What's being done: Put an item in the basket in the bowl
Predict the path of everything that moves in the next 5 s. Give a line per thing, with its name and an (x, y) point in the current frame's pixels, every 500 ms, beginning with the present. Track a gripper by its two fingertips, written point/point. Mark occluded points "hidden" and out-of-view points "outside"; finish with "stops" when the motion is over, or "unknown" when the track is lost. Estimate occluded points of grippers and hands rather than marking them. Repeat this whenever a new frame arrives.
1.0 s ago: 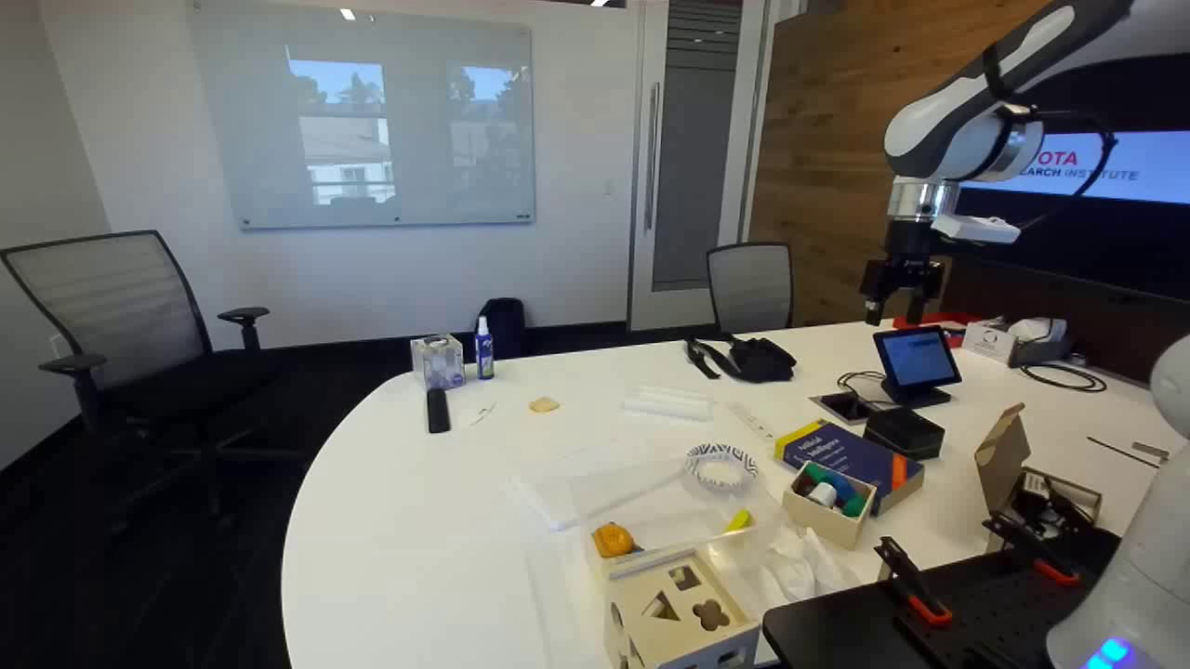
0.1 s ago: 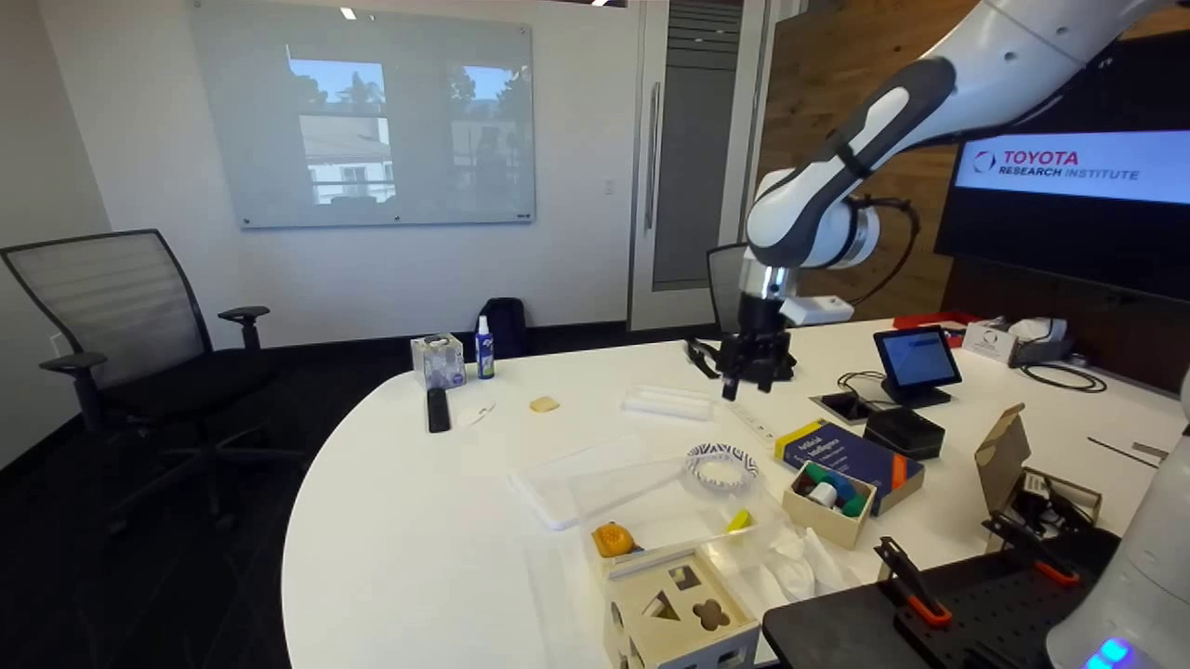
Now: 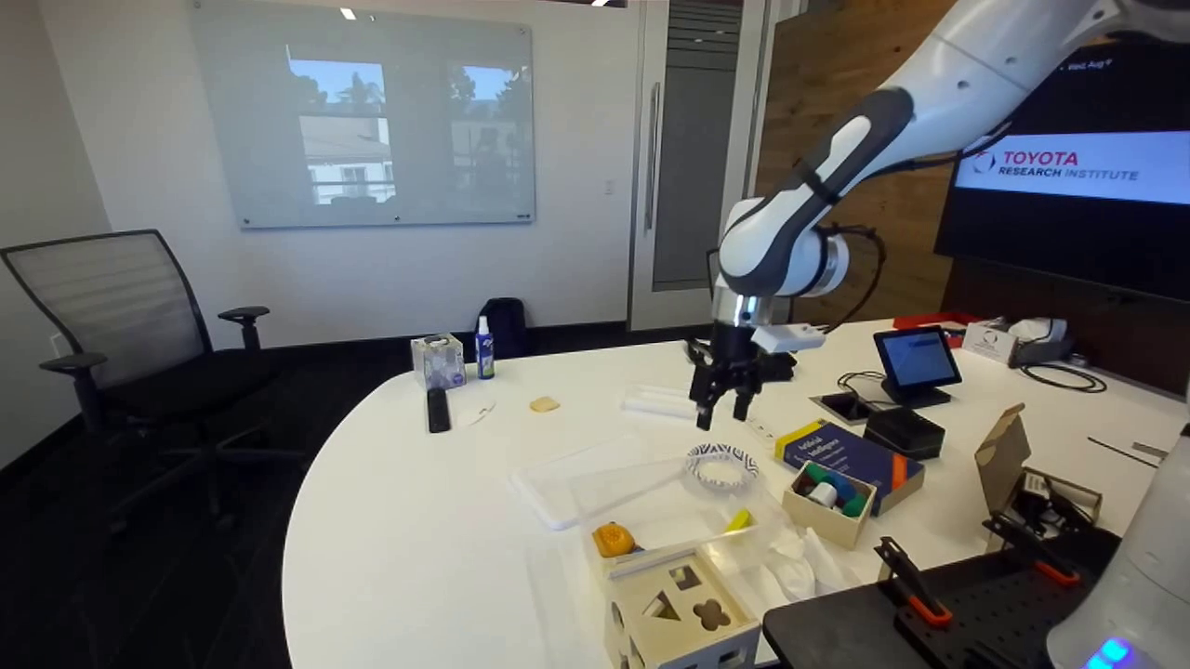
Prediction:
yellow and green toy: hidden hidden hidden hidden hidden (643, 531) (658, 483) (702, 433) (722, 446) (720, 467) (720, 468)
gripper: (738, 417)/(705, 425) (696, 508)/(659, 521) (678, 534)/(641, 547) (669, 557)/(638, 570) (662, 559)/(640, 568) (663, 543)/(642, 551) (674, 459)/(656, 462) (725, 402)/(705, 404) (745, 441)/(723, 443) (746, 452)/(717, 454) (738, 430)/(700, 435)

